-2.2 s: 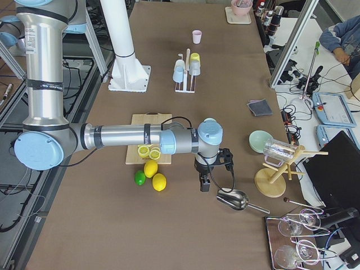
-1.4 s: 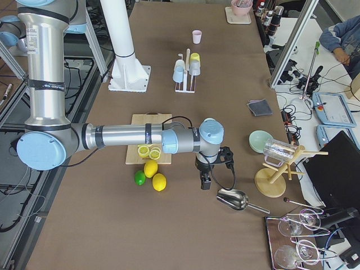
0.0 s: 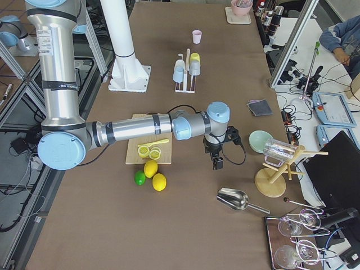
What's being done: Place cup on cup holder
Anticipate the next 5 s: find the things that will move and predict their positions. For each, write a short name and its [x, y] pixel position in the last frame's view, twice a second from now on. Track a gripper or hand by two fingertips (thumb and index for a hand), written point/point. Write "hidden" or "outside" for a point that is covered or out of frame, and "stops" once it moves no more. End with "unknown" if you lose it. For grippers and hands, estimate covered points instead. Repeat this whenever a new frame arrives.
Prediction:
person's hand: [349, 59]/[347, 65] [349, 59]/[347, 65] [349, 59]/[347, 65] [349, 59]/[347, 65] [349, 59]/[347, 65] [355, 53]/[353, 59] outside outside outside outside outside
robot's left gripper: outside outside outside outside outside/[213, 2] outside/[218, 4] outside/[216, 6] [217, 8]/[214, 13] [215, 15]/[214, 19] [211, 23]/[209, 27] [206, 30]/[204, 35]
robot's right gripper: [207, 154]/[214, 169] [217, 138]/[226, 151] [220, 123]/[230, 133] [219, 112]/[230, 119] [223, 108]/[235, 114] [223, 109]/[236, 115] [214, 113]/[227, 119] [210, 115]/[224, 120] [206, 119]/[220, 123] [203, 121]/[217, 125] [202, 123]/[216, 127]

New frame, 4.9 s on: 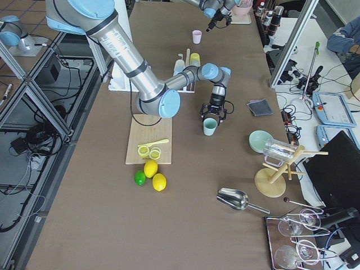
pink cup: [197, 37] [197, 37] [197, 37] [197, 37] [197, 37] [197, 37] [197, 37] [197, 37] [196, 37] [196, 35] [197, 28]
robot's left gripper: [207, 28]/[205, 33] [203, 34]/[200, 39] [201, 36]/[198, 41] [200, 37]/[197, 41] [200, 36]/[197, 41] [200, 37]/[197, 42] [200, 37]/[196, 42] [198, 38]/[195, 43] [197, 38]/[194, 43] [195, 38]/[193, 42] [195, 32]/[192, 36]
robot's right gripper: [203, 123]/[217, 126] [200, 126]/[215, 129] [200, 127]/[214, 130] [198, 130]/[212, 133] [198, 131]/[212, 134] [198, 131]/[212, 134] [197, 132]/[212, 135] [197, 134]/[212, 136] [199, 135]/[210, 137] [202, 135]/[213, 137] [209, 135]/[220, 136]

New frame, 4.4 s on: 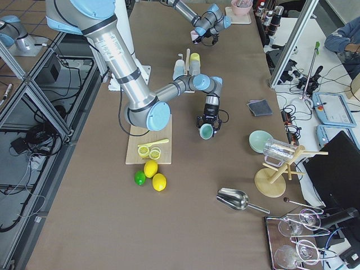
mint green cup: [206, 131] [212, 128] [218, 124] [219, 120] [218, 114] [218, 109] [217, 99] [216, 86] [216, 70] [212, 62] [205, 62]
pink cup: [195, 37] [197, 30] [199, 23] [205, 22] [213, 23] [220, 24] [223, 30] [220, 33] [211, 33] [201, 34] [188, 35]
robot's left gripper: [195, 39]/[193, 42] [194, 34]/[192, 38] [198, 26]/[195, 29] [208, 20]/[204, 24] [216, 21]/[210, 25] [223, 26]/[218, 31] [229, 32]/[224, 37] [225, 38]/[220, 41] [216, 38]/[209, 39] [208, 36]/[201, 36] [196, 34]/[188, 33]
robot's right gripper: [201, 135]/[212, 137] [207, 135]/[218, 137] [213, 130]/[225, 131] [214, 125]/[226, 125] [217, 118]/[228, 119] [215, 105]/[225, 109] [214, 95]/[224, 99] [213, 79]/[224, 82] [216, 60]/[226, 64] [210, 51]/[219, 56] [203, 55]/[211, 60]

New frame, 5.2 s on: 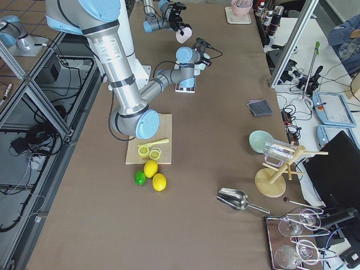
mint green cup: [202, 62] [200, 65] [197, 67] [197, 68] [196, 68] [195, 69] [195, 71] [195, 73] stops
pink cup: [183, 35] [182, 40] [180, 46] [180, 48] [180, 49] [180, 51] [180, 54] [179, 57] [179, 59] hidden hidden
robot's left gripper: [192, 35]/[184, 35] [187, 41]/[180, 42] [188, 46]/[180, 48] [188, 48]/[180, 51] [188, 50]/[180, 53] [187, 50]/[180, 53] [188, 51]/[180, 54] [188, 49]/[178, 53] [187, 45]/[177, 49] [195, 40]/[184, 45] [212, 33]/[204, 40]
robot's right gripper: [202, 56]/[210, 61] [200, 58]/[208, 63] [199, 59]/[206, 64] [197, 59]/[204, 64] [195, 61]/[203, 66] [195, 61]/[203, 66] [193, 60]/[204, 66] [193, 60]/[204, 67] [194, 59]/[204, 66] [196, 58]/[206, 65] [205, 68]/[214, 77]

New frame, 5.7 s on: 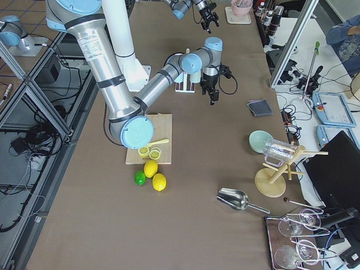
robot's left gripper: [217, 26]/[210, 32] [212, 20]/[207, 26] [204, 7]/[203, 12] outside outside outside outside outside stops
robot's right gripper: [205, 100]/[212, 110] [204, 132]/[207, 144] [190, 160]/[192, 176] [183, 183]/[184, 202] [185, 179]/[186, 199] [186, 180]/[186, 201] [186, 180]/[186, 201] [188, 180]/[188, 200] stops

